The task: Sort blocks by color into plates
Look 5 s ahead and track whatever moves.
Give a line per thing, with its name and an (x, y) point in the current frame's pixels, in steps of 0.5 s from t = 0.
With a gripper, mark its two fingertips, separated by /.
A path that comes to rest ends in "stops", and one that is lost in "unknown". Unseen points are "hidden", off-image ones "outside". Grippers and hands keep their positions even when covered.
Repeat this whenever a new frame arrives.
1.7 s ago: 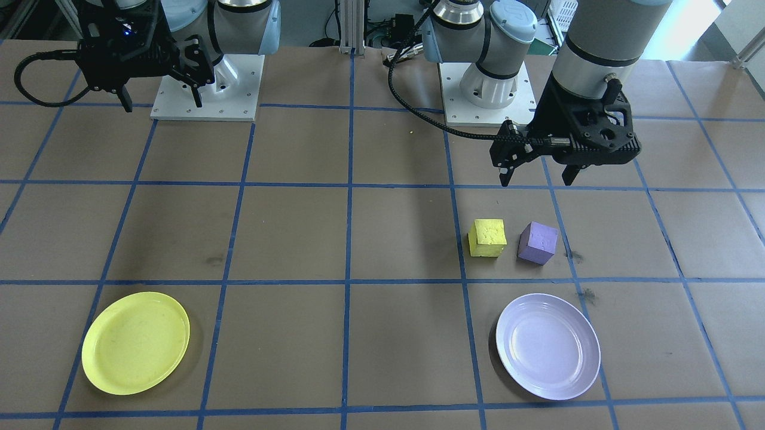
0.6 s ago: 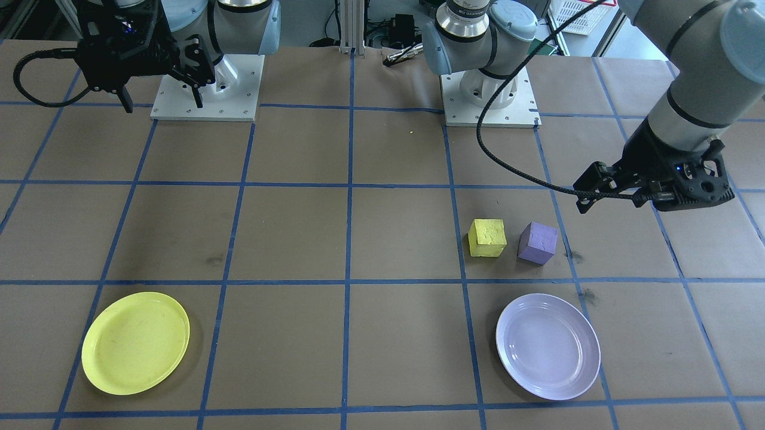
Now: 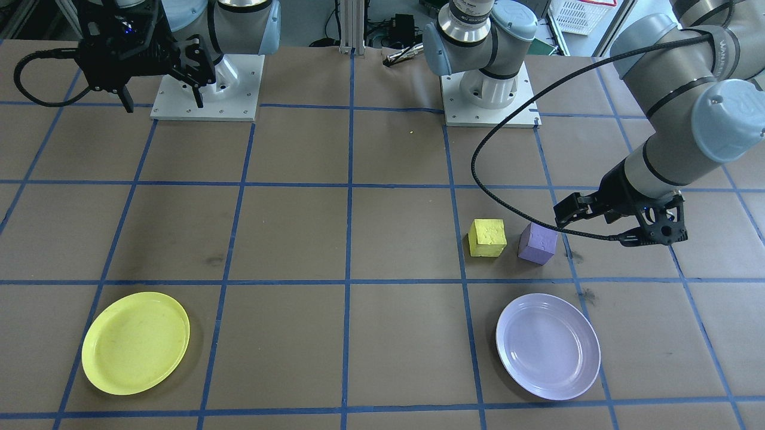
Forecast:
purple block: (538, 242) (538, 242) (538, 242) (538, 242) (538, 242) (539, 242) (551, 251) (589, 279) (594, 301) (575, 321) (556, 340)
robot's left gripper: (601, 221)/(556, 226) (578, 233)/(536, 237) (568, 240)/(528, 240) (562, 238)/(523, 235) (549, 241)/(526, 239) (538, 241)/(536, 241) (554, 231)/(548, 230) (603, 269)/(596, 268) (595, 321)/(586, 321) (582, 332)/(564, 333) (588, 338)/(544, 340)

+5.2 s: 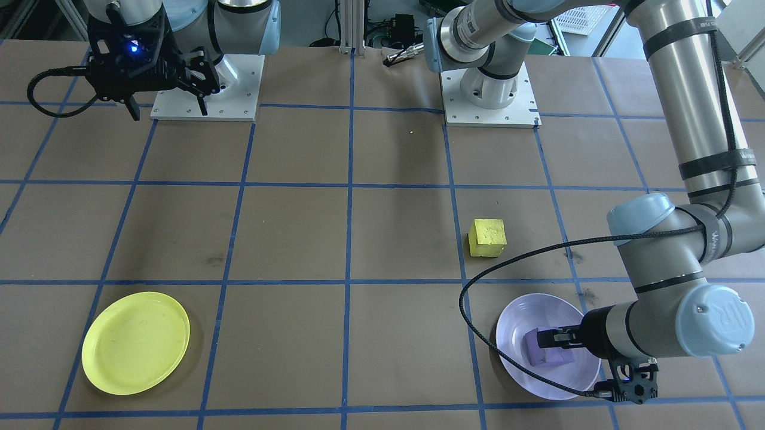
robot's left gripper: (582, 338)/(538, 342) (574, 336)/(528, 339) (517, 303)/(468, 301) (512, 278)/(468, 274) (505, 255)/(464, 251) (509, 253)/(468, 250) (531, 254)/(491, 254) (529, 249)/(489, 250) (534, 248)/(493, 251) (521, 244)/(481, 248) (520, 242)/(479, 243)

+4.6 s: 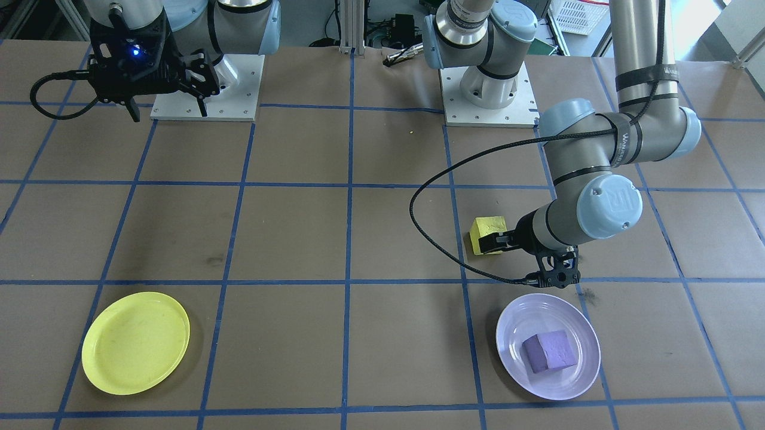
yellow block: (489, 235) (489, 235) (489, 235) (484, 233) (466, 227) (425, 214) (335, 190) (324, 206) (313, 222) (302, 236) (300, 236)
robot's left gripper: (521, 244)/(480, 247) (518, 242)/(478, 242) (507, 236)/(476, 237) (489, 239)/(488, 239) (483, 232)/(479, 232) (401, 206)/(398, 206) (338, 186)/(332, 186) (327, 206)/(311, 206) (332, 214)/(289, 213) stops
robot's right gripper: (203, 113)/(141, 118) (204, 114)/(142, 119) (204, 113)/(142, 119) (204, 114)/(142, 119) (204, 114)/(142, 119) (204, 114)/(142, 119) (204, 114)/(142, 119) (204, 114)/(142, 119) (204, 117)/(142, 122) (206, 121)/(145, 128) (207, 125)/(146, 133)

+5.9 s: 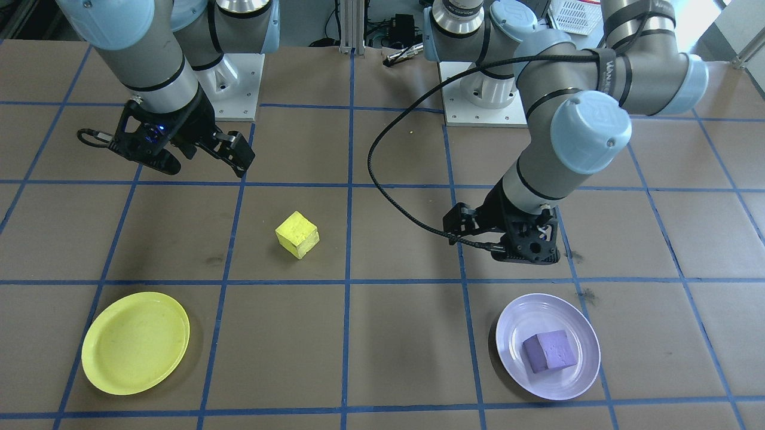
yellow block: (296, 234) (296, 234) (296, 236) (296, 237) (296, 239) (296, 245) (290, 251) (186, 274) (128, 299) (103, 327) (110, 336)
robot's left gripper: (501, 244)/(453, 240) (549, 174)/(494, 171) (553, 149)/(496, 146) (556, 146)/(498, 143) (558, 140)/(500, 138) (560, 135)/(503, 135) (552, 138)/(496, 138) (550, 140)/(494, 138) (574, 137)/(517, 139) (588, 136)/(529, 140) (587, 136)/(529, 139)
robot's right gripper: (244, 173)/(196, 156) (305, 199)/(265, 175) (311, 215)/(272, 192) (316, 238)/(278, 216) (316, 241)/(280, 219) (298, 231)/(298, 231) (293, 246)/(293, 246) (208, 262)/(208, 262) (88, 302)/(88, 302) (86, 333)/(86, 333) (137, 329)/(84, 330)

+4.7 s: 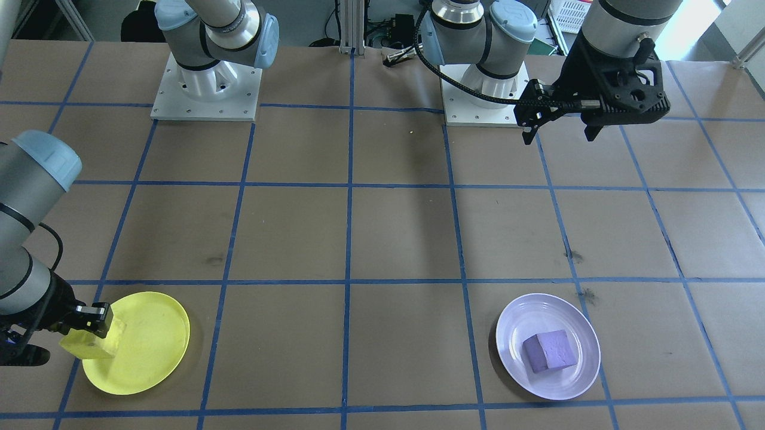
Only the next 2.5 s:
yellow block: (93, 338) (121, 335) (128, 334) stops
robot's left gripper: (588, 136)/(529, 139) (587, 136)/(529, 140) (588, 136)/(529, 140) (588, 136)/(530, 140) (587, 137)/(529, 140) (572, 139)/(515, 140)
robot's right gripper: (106, 333)/(95, 333) (140, 327)/(87, 328) (126, 313)/(69, 314) (112, 225)/(45, 222) (165, 136)/(99, 132) (194, 129)/(129, 130)

